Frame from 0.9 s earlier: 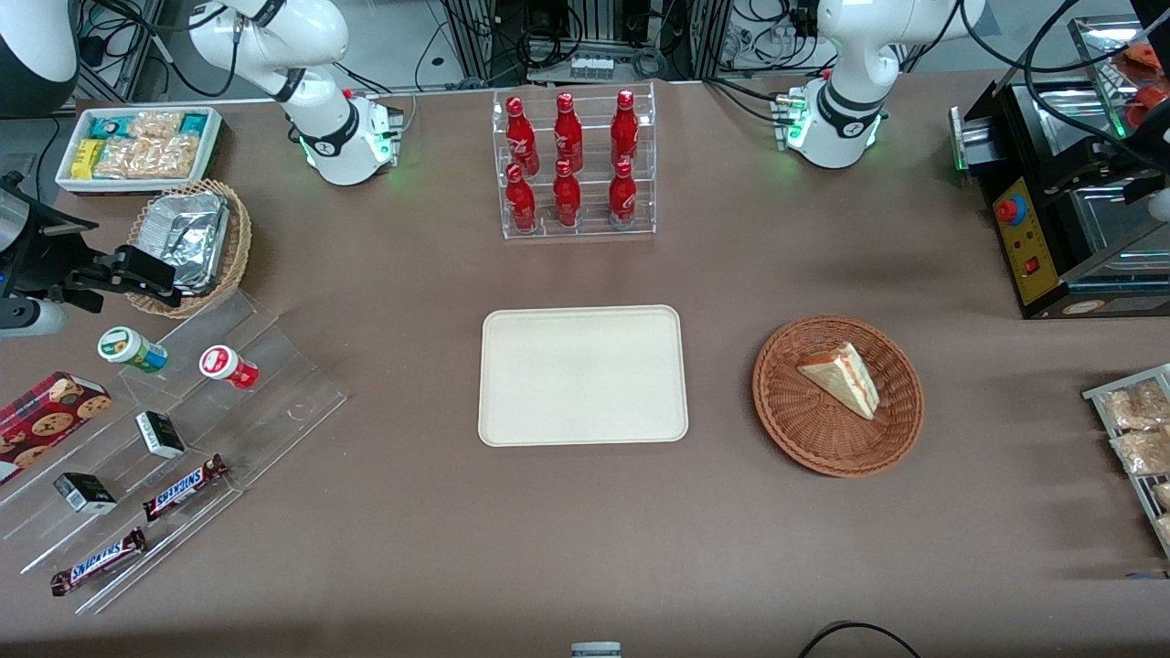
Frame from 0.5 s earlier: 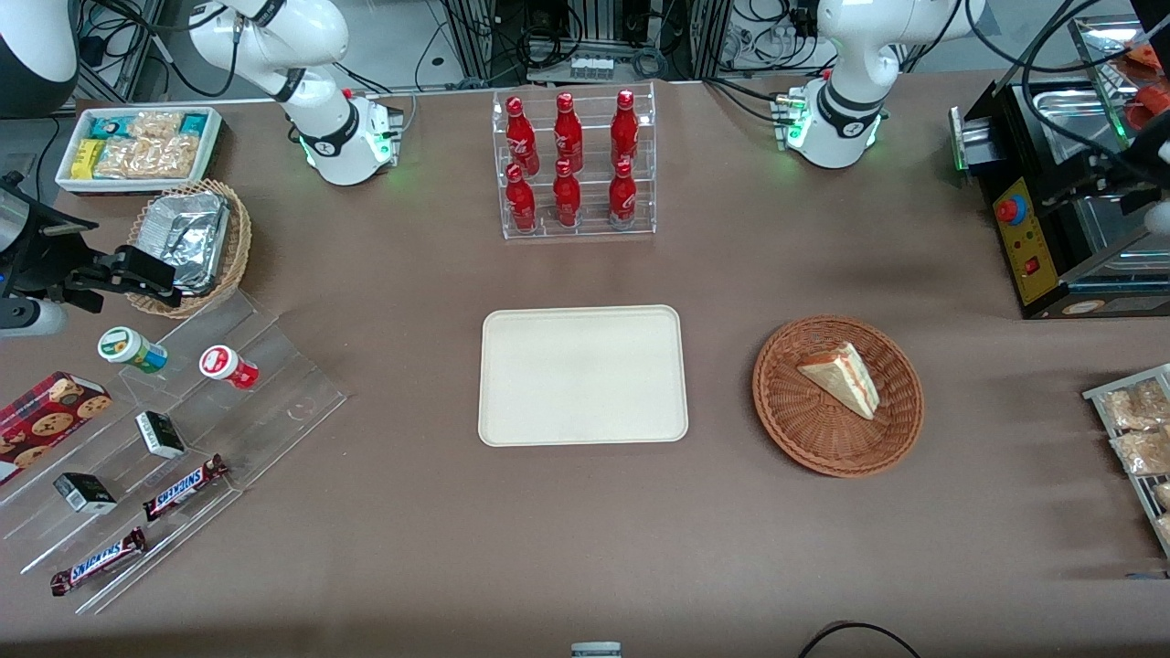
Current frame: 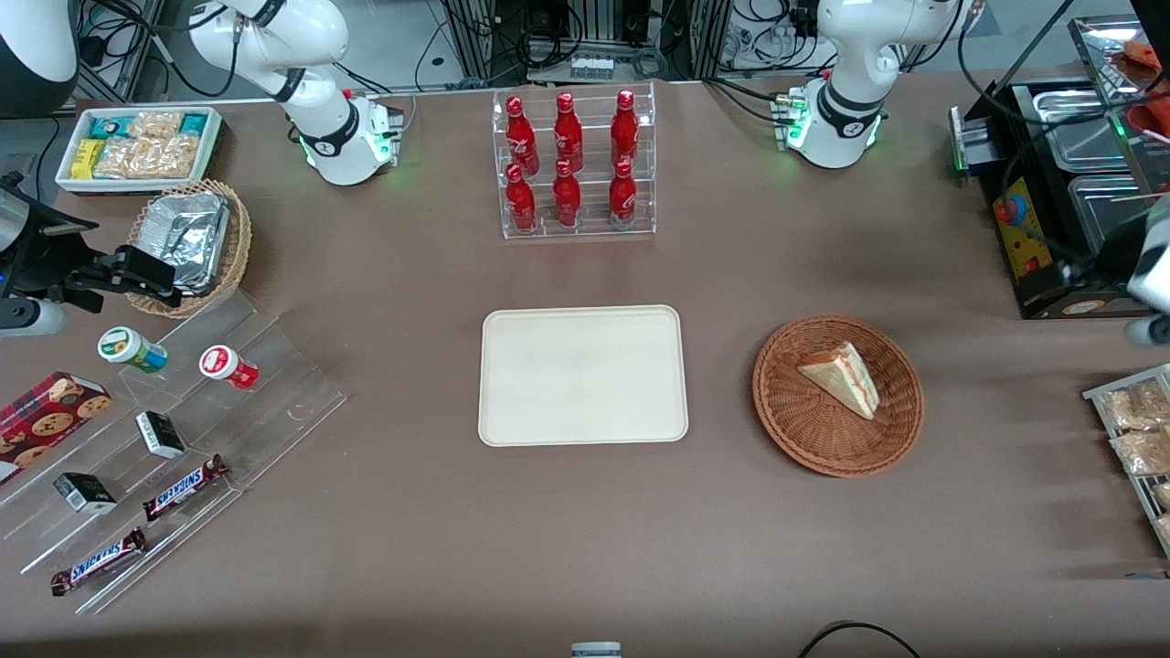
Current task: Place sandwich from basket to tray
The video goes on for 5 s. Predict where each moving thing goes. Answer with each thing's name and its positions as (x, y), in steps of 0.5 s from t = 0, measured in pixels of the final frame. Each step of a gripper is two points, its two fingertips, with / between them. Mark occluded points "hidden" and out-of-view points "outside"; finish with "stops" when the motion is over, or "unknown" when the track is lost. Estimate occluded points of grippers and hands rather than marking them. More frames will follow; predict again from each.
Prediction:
triangular sandwich: (841, 378) (841, 378) (841, 378) (841, 378) (841, 378) (841, 378) (849, 380) (845, 372) (758, 372) (667, 374) (628, 373)
gripper: (1022, 294)/(1093, 280) (970, 360)/(1028, 333) (896, 403)/(937, 364) (843, 402)/(876, 363) (835, 390)/(865, 352) (827, 381)/(853, 347) (839, 373)/(849, 361) (860, 348)/(867, 342) (744, 333)/(753, 328) (649, 342)/(658, 339) (612, 339)/(620, 338)

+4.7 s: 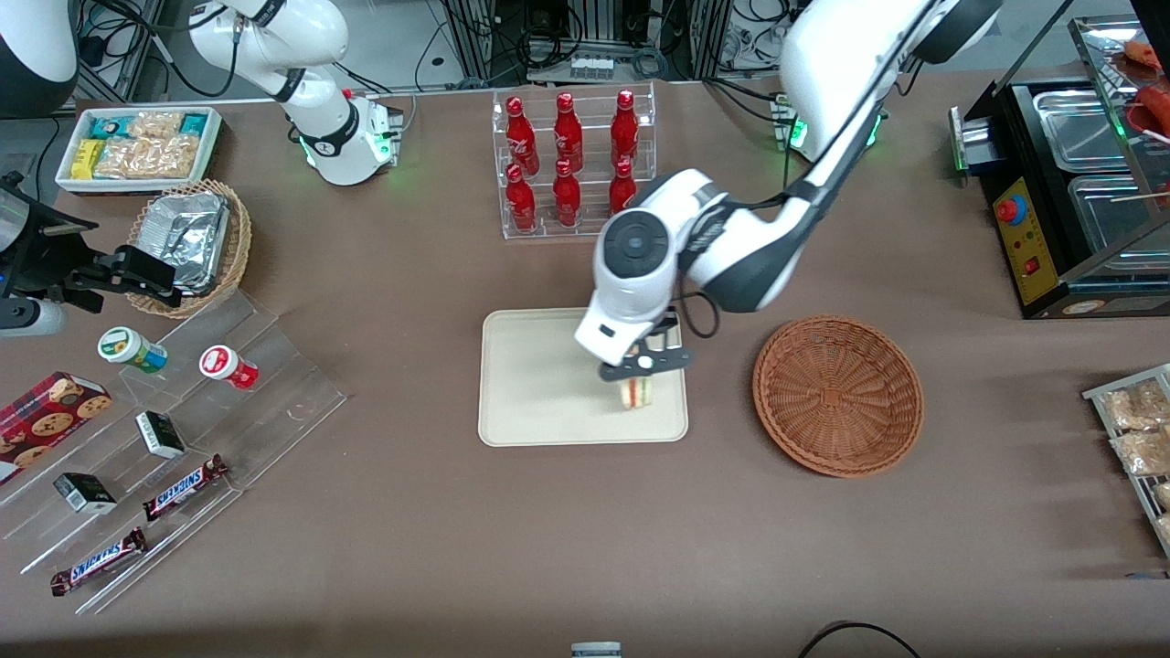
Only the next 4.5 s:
triangular sandwich: (634, 373) (623, 373) (612, 373) (601, 373) stops
gripper: (629, 342)/(637, 341) (607, 339)/(615, 338) (598, 344)/(605, 343) (600, 352)/(607, 351) (585, 356)/(618, 351) (615, 356)/(672, 338) (733, 342)/(794, 310) (866, 304)/(936, 277) (959, 260)/(1035, 245) (1025, 212)/(1102, 209)

